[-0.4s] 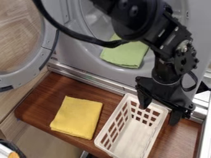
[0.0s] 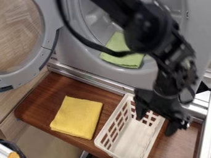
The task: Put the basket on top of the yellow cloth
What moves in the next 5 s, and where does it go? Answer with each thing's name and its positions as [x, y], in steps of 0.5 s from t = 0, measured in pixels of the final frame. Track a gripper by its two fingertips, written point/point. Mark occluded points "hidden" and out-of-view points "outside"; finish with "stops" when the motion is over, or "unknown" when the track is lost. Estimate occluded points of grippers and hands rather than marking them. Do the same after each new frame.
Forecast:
white plastic basket: [132, 130] [133, 130] [135, 130] [136, 130] [123, 133] [103, 134] [73, 122] [58, 109] [60, 103] [64, 106] [66, 105]
black robot gripper: [139, 120]/[168, 135] [143, 126]/[166, 138] [148, 133]/[163, 142] [153, 140]/[161, 145] [141, 140]/[148, 145] [122, 137]/[129, 140] [93, 122]/[100, 125] [77, 110]/[84, 112] [77, 104]/[85, 106] [81, 106]/[89, 108] [82, 101]/[98, 105]

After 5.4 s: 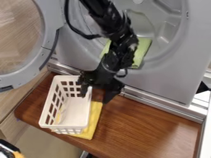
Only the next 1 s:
black robot gripper: [83, 97]/[105, 103] [93, 89]/[117, 95] [103, 82]/[128, 86]

